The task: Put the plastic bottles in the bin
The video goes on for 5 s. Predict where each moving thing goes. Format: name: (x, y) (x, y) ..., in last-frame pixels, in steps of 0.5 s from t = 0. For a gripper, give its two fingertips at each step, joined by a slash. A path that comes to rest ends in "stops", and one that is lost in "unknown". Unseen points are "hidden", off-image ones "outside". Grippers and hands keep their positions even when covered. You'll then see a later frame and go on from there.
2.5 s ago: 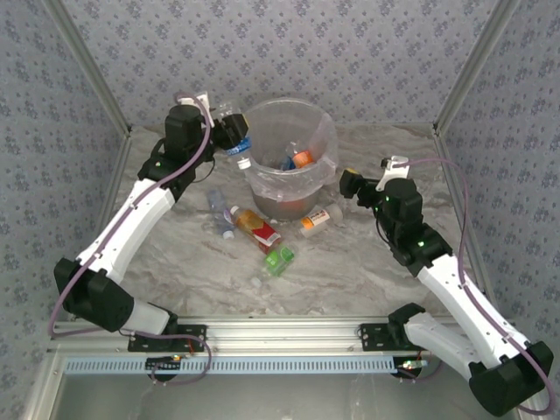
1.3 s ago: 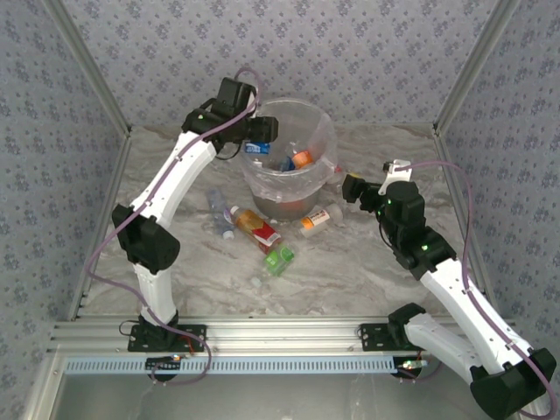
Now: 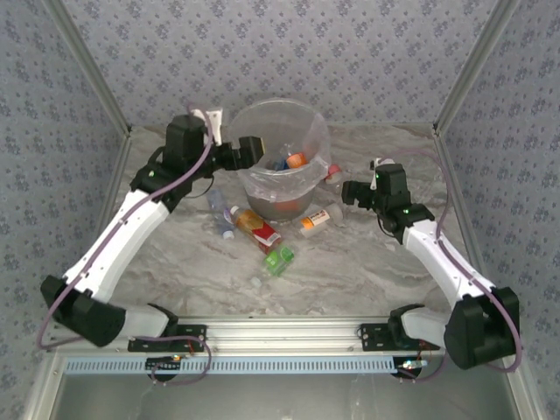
clear bottle with red cap and label: (334, 177) (334, 177) hidden hidden hidden hidden hidden (362, 158) (344, 141) (314, 113) (279, 135)
robot's left gripper: (230, 145)/(259, 143) (171, 172)/(201, 158) (161, 185)/(191, 168) (160, 187)/(189, 169) (165, 188)/(193, 170) (166, 189)/(193, 170) (180, 192)/(207, 176) (189, 191)/(215, 174) (192, 189)/(217, 173) (192, 194)/(218, 177) (193, 199)/(218, 182)
robot's right gripper: (349, 187)/(381, 190) (343, 185)/(372, 187) (330, 179)/(356, 179) (319, 178)/(345, 176) (321, 178)/(343, 176) (324, 179)/(342, 178) (334, 182)/(352, 182) (345, 167)/(363, 170) (346, 129)/(366, 131) (297, 115)/(316, 109) (259, 134)/(276, 126)

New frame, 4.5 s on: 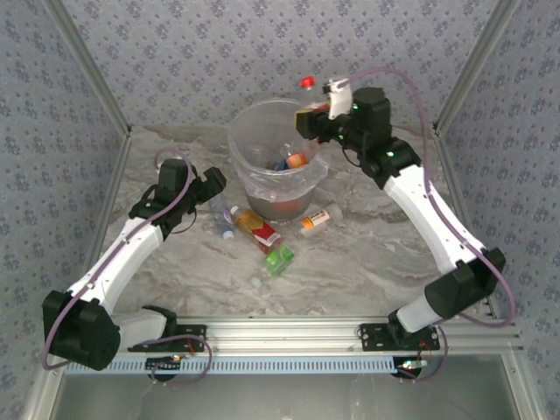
clear bottle with red cap and label: (314, 113) (279, 135) (278, 165) stops
clear bottle with purple label: (220, 213) (220, 213) (220, 213) (220, 213) (220, 213) (220, 213) (220, 213) (218, 210) (215, 206) (207, 192) (198, 155)
robot's left gripper: (192, 194)/(218, 177) (193, 199)/(218, 182) (193, 199)/(219, 183) (196, 203)/(222, 187) (202, 204)/(228, 189) (203, 210)/(228, 197) (207, 212)/(226, 202) (211, 211)/(224, 206) (209, 204)/(220, 199) (197, 181)/(208, 176) (187, 141)/(199, 137)
robot's right gripper: (298, 114)/(317, 108) (259, 134)/(277, 126) (257, 146)/(281, 134) (279, 148)/(309, 135) (320, 162)/(355, 158) (339, 170)/(374, 171) (342, 172)/(377, 175) (340, 172)/(375, 175) (340, 172)/(375, 175) (339, 171)/(373, 175) (335, 171)/(369, 175)

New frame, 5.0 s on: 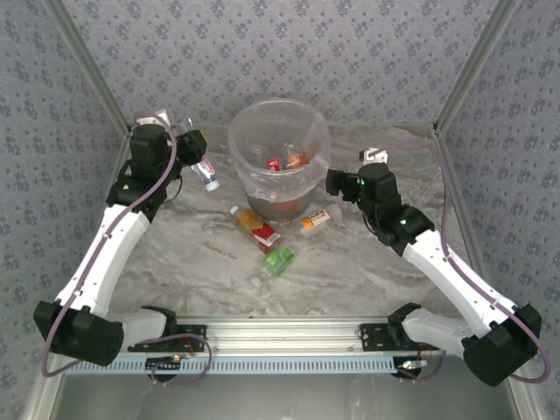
clear bottle with purple label: (198, 155) (235, 128) (262, 124) (276, 138) (287, 156) stops
robot's left gripper: (187, 141)/(199, 136) (231, 109)/(242, 109) (263, 106)/(274, 107) (281, 107)/(293, 110) (284, 128)/(304, 127) (283, 129)/(307, 127) (261, 118)/(290, 116) (200, 142)/(230, 134) (184, 157)/(214, 145) (180, 166)/(209, 152) (180, 166)/(208, 151)
robot's right gripper: (335, 171)/(369, 175) (335, 171)/(369, 175) (337, 170)/(371, 174) (341, 169)/(375, 174) (341, 171)/(376, 176) (341, 175)/(374, 183) (339, 195)/(364, 214) (323, 207)/(342, 231) (313, 210)/(329, 233) (310, 214)/(327, 234) (318, 221)/(330, 234)

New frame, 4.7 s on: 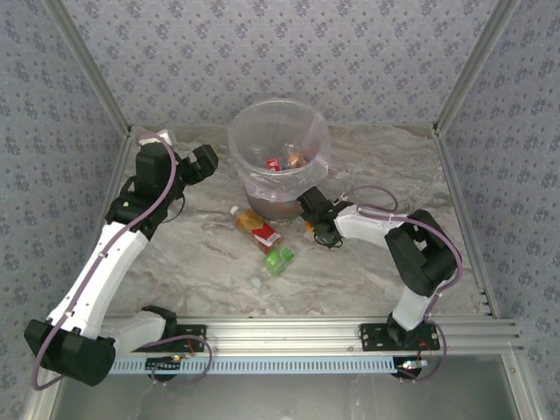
bottle with orange and white label: (321, 220) (327, 222) (331, 223) hidden (367, 171) (347, 121) (299, 127) hidden hidden hidden hidden
robot's left gripper: (180, 166)/(208, 152) (180, 166)/(209, 152) (182, 167)/(210, 152) (187, 172)/(214, 156) (185, 175)/(212, 159) (179, 177)/(206, 160) (179, 180)/(206, 163) (176, 182)/(203, 165) (178, 185)/(205, 168) (201, 210)/(227, 196) (242, 255)/(270, 267)
robot's right gripper: (313, 216)/(329, 234) (321, 222)/(333, 234) (331, 219)/(343, 230) (342, 200)/(356, 210) (355, 172)/(371, 180) (333, 127)/(350, 130) (277, 119)/(293, 115) (254, 147)/(276, 136) (259, 151)/(285, 138) (315, 159)/(350, 153) (353, 178)/(386, 186)

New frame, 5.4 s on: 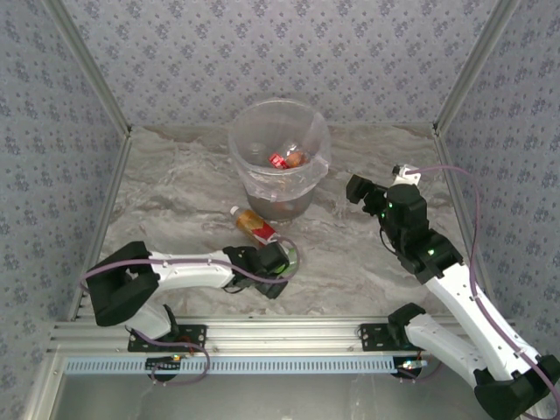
clear bottle with green label: (275, 266) (281, 268) (287, 266) (296, 250) (307, 213) (272, 135) (265, 123) (274, 140) stops
robot's left gripper: (254, 263)/(277, 282) (269, 264)/(287, 284) (276, 266)/(288, 279) (284, 247)/(296, 260) (297, 212)/(309, 228) (262, 135)/(281, 141) (253, 132)/(271, 132) (242, 129)/(273, 129) (230, 148)/(263, 147) (223, 196)/(252, 191) (231, 223)/(255, 209)
robot's right gripper: (357, 177)/(389, 188) (357, 180)/(388, 191) (357, 181)/(388, 193) (355, 182)/(386, 194) (350, 179)/(381, 190) stops

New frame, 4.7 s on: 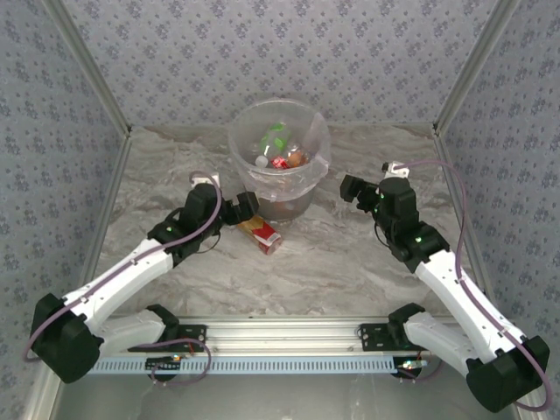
amber bottle with red label: (257, 229) (257, 229) (257, 229) (256, 230) (247, 232) (240, 229) (222, 212) (209, 163) (236, 118) (267, 118) (286, 138)
robot's left gripper: (225, 206)/(252, 198) (236, 227)/(259, 212) (243, 234)/(266, 219) (243, 236)/(268, 223) (233, 240)/(256, 231) (235, 237)/(251, 232) (218, 220)/(235, 215) (188, 177)/(206, 171) (227, 122)/(245, 123) (266, 113)/(283, 115) (262, 123)/(291, 123)
robot's right gripper: (350, 178)/(381, 187) (350, 178)/(381, 186) (352, 177)/(383, 186) (353, 180)/(385, 189) (353, 180)/(384, 189) (351, 180)/(382, 189) (348, 179)/(379, 187) (335, 176)/(366, 178) (328, 181)/(359, 179) (330, 184)/(361, 181) (333, 183)/(365, 180)

